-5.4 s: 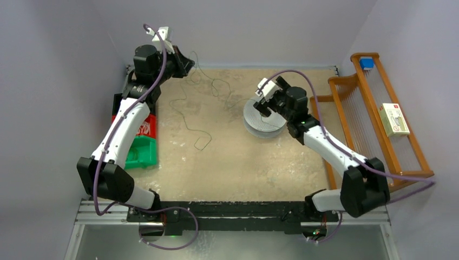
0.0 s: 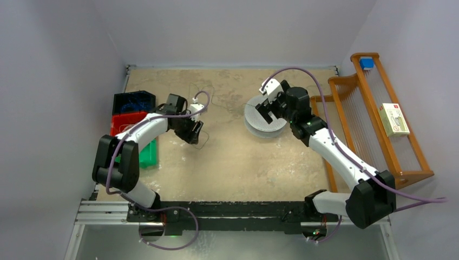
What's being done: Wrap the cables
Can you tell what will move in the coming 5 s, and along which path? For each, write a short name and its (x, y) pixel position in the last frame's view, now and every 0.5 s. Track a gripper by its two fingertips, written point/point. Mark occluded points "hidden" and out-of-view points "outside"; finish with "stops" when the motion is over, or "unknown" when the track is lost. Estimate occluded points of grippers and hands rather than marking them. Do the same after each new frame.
robot's left gripper: (190, 137)/(197, 142) (196, 142)/(196, 142) (213, 112)/(214, 112) (220, 108)/(220, 108) (220, 109)/(221, 109) (218, 109)/(224, 106) (196, 76)/(209, 79) (218, 87)/(226, 104) (223, 100)/(228, 114) (230, 113)/(230, 113) (234, 113)/(234, 113)
robot's right gripper: (263, 109)/(279, 93) (262, 111)/(278, 95) (235, 120)/(244, 98) (222, 122)/(230, 105) (223, 115)/(229, 105) (225, 110)/(225, 110) (226, 101)/(226, 101) (229, 112)/(229, 112) (231, 115)/(231, 115) (233, 113)/(233, 113) (234, 111)/(234, 111)

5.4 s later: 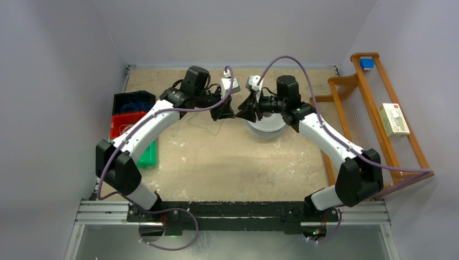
thin green cable: (212, 115) (215, 113) (218, 111) (221, 109) (225, 106) (228, 104) (231, 102) (235, 100) (238, 98) (241, 96) (245, 94)
robot's left gripper: (235, 115)/(236, 116) (235, 121)/(235, 121) (236, 124)/(237, 124) (237, 125)/(237, 125) (238, 124)/(238, 125) (237, 121)/(237, 122) (238, 124)/(238, 124) (228, 111)/(230, 118) (233, 113)/(238, 125) (243, 126)/(252, 133) (242, 108)/(252, 111)
robot's right gripper: (235, 116)/(237, 109) (241, 119)/(243, 103) (238, 121)/(240, 111) (237, 121)/(238, 116) (237, 121)/(238, 118) (238, 121)/(238, 121) (240, 116)/(240, 116) (243, 109)/(243, 109) (262, 66)/(262, 66) (275, 60)/(275, 60) (281, 61)/(281, 61)

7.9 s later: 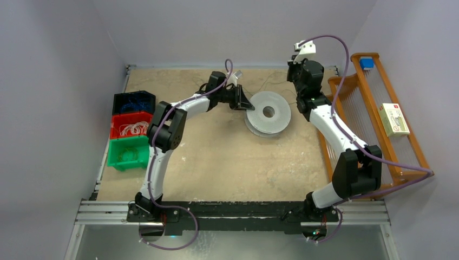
white plastic spool: (268, 114) (259, 117) (242, 122) (236, 127) (235, 133) (235, 135) (233, 130) (227, 120) (221, 100) (222, 104) (224, 106)
thin green cable: (264, 81) (262, 85) (260, 91) (250, 93) (247, 94) (246, 94) (246, 94) (245, 95) (239, 97) (233, 95) (229, 94)
robot's left gripper: (253, 109)/(253, 109) (249, 113)/(249, 113) (230, 124)/(231, 125) (222, 129)/(222, 130) (214, 125)/(216, 133) (212, 120)/(217, 131) (223, 134)/(224, 136) (215, 123)/(215, 124) (213, 112)/(213, 113) (213, 117)/(213, 118) (218, 117)/(218, 117)
robot's right gripper: (293, 63)/(293, 63) (293, 63)/(293, 63) (280, 76)/(281, 76) (271, 92)/(271, 92) (267, 92)/(267, 92) (271, 89)/(271, 89) (272, 90)/(272, 90) (272, 93)/(272, 93) (263, 100)/(263, 100) (253, 108)/(253, 108) (251, 112)/(251, 112)

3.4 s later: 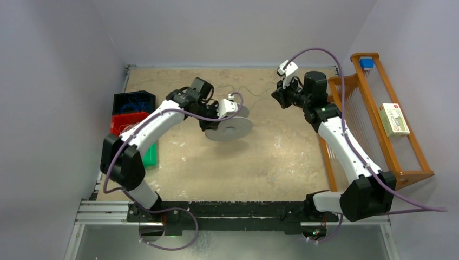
white plastic spool: (229, 124) (221, 100) (222, 103) (224, 106) stops
thin green cable: (245, 94) (240, 98) (234, 95) (229, 94) stops
robot's left gripper: (217, 128)/(217, 128) (212, 111)/(212, 112) (212, 116)/(212, 117) (217, 116)/(217, 117) stops
robot's right gripper: (273, 93)/(273, 93) (266, 99)/(266, 99) (254, 107)/(254, 107) (251, 112)/(251, 112) (249, 114)/(249, 114) (249, 115)/(249, 115) (249, 111)/(249, 111) (251, 112)/(251, 112) (251, 115)/(251, 115) (248, 118)/(248, 118) (248, 118)/(251, 115)

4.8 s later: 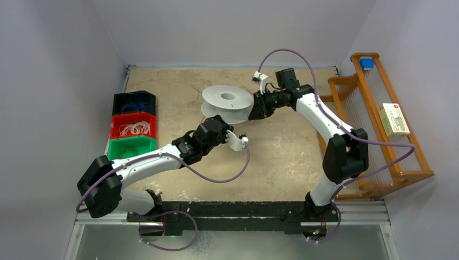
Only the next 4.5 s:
white plastic spool: (227, 104) (227, 106) (229, 104) (229, 104) (229, 104) (229, 105) (229, 106) (228, 107) (231, 112) (232, 119)
robot's left gripper: (220, 116)/(220, 116) (220, 117)/(220, 118) (222, 115)/(222, 116) (223, 116)/(223, 117) (223, 116)/(223, 117) (223, 116)/(223, 116) (223, 116)/(223, 117) (223, 117)/(223, 118) (224, 121)/(224, 121) (224, 124)/(223, 125)
robot's right gripper: (248, 119)/(250, 117) (249, 114)/(254, 109) (250, 108)/(252, 105) (247, 111)/(251, 106) (248, 107)/(250, 104) (249, 109)/(249, 108) (245, 113)/(246, 112) (244, 114)/(248, 109) (255, 96)/(260, 89) (247, 113)/(251, 108)

